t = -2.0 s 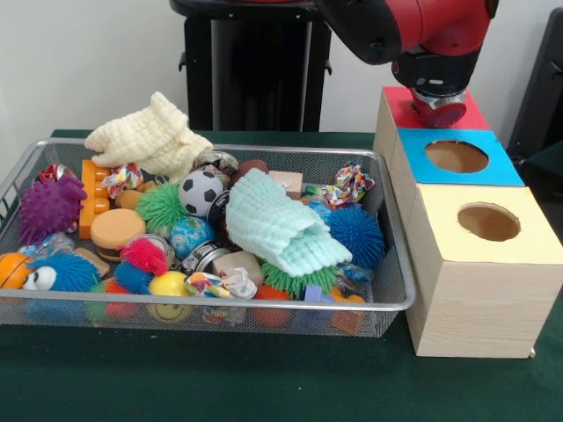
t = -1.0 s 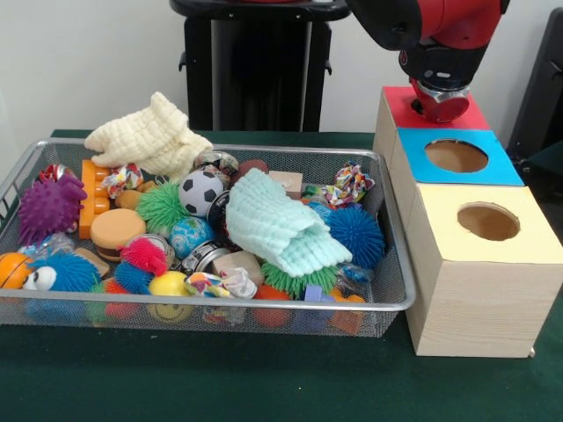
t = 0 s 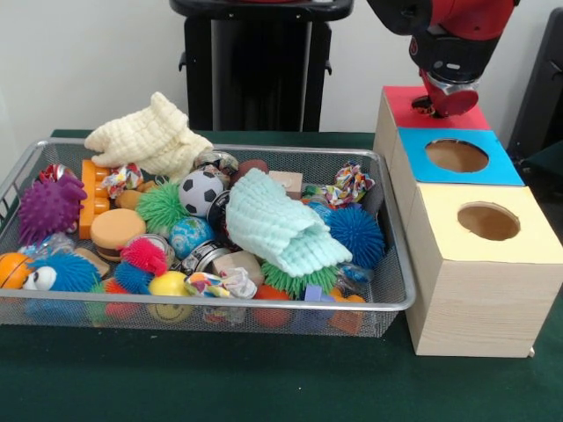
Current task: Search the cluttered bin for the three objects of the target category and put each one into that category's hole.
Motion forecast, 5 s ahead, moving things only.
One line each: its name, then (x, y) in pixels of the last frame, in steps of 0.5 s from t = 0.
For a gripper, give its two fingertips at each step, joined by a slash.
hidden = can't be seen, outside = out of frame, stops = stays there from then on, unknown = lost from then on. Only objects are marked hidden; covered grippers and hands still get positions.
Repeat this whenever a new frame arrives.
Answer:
small plush tiger: (431, 127) (429, 132) (428, 135) (429, 135) (429, 135) (430, 135) (431, 132) (431, 126) (431, 120) (432, 117) (432, 115)
gripper: (429, 123)/(431, 127) (423, 127)/(425, 132) (422, 128)/(424, 132) (420, 130)/(422, 134) (422, 135)/(424, 139) (423, 135)/(425, 139) (427, 133)/(428, 137) (427, 124)/(429, 128) (425, 117)/(426, 121) (426, 110)/(431, 126) (425, 110)/(431, 126)

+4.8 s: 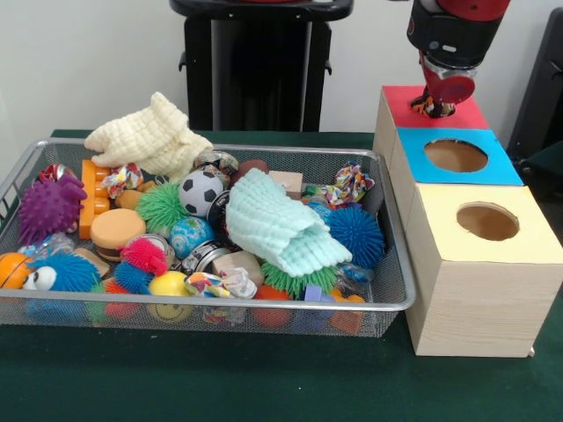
small plush tiger: (432, 116) (433, 113) (436, 105) (436, 102) (436, 102) (438, 100) (440, 98) (440, 98) (440, 95) (442, 82) (442, 70)
gripper: (425, 110)/(431, 126) (426, 109)/(432, 124) (429, 98)/(435, 113) (430, 97)/(435, 112) (430, 97)/(436, 112) (433, 95)/(439, 110) (434, 94)/(440, 109) (434, 94)/(440, 108) (436, 92)/(440, 103) (442, 71)/(442, 71) (442, 64)/(442, 64)

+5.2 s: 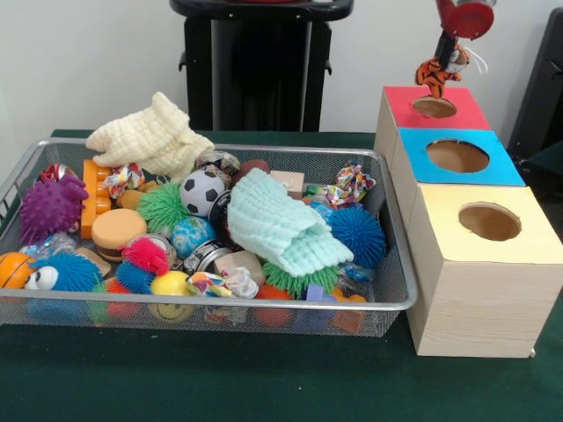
small plush tiger: (442, 69) (436, 77) (430, 89) (431, 96) (441, 99) (445, 96) stops
gripper: (441, 65)/(441, 65) (437, 72)/(437, 72) (430, 82)/(430, 82) (430, 89)/(430, 89) (443, 92)/(443, 92) (445, 88)/(445, 88) (445, 88)/(445, 88) (443, 78)/(448, 97) (446, 77)/(452, 96) (449, 76)/(457, 94) (455, 70)/(467, 87)

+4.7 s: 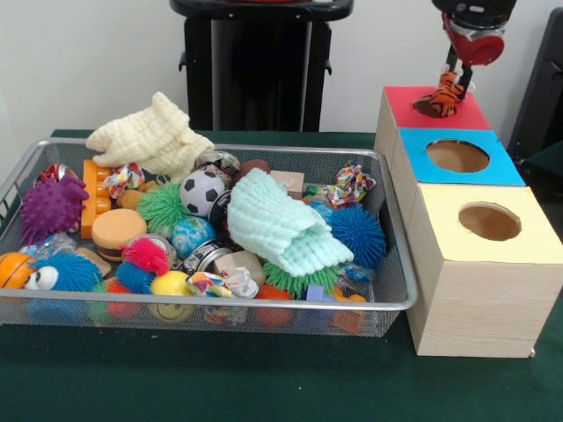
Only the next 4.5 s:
gripper: (452, 75)/(461, 92) (459, 64)/(471, 81) (472, 56)/(486, 72) (478, 53)/(492, 68) (470, 59)/(483, 75) (446, 80)/(456, 98) (434, 103)/(441, 122) (399, 121)/(402, 142) (353, 145)/(351, 167) (338, 167)/(335, 192)

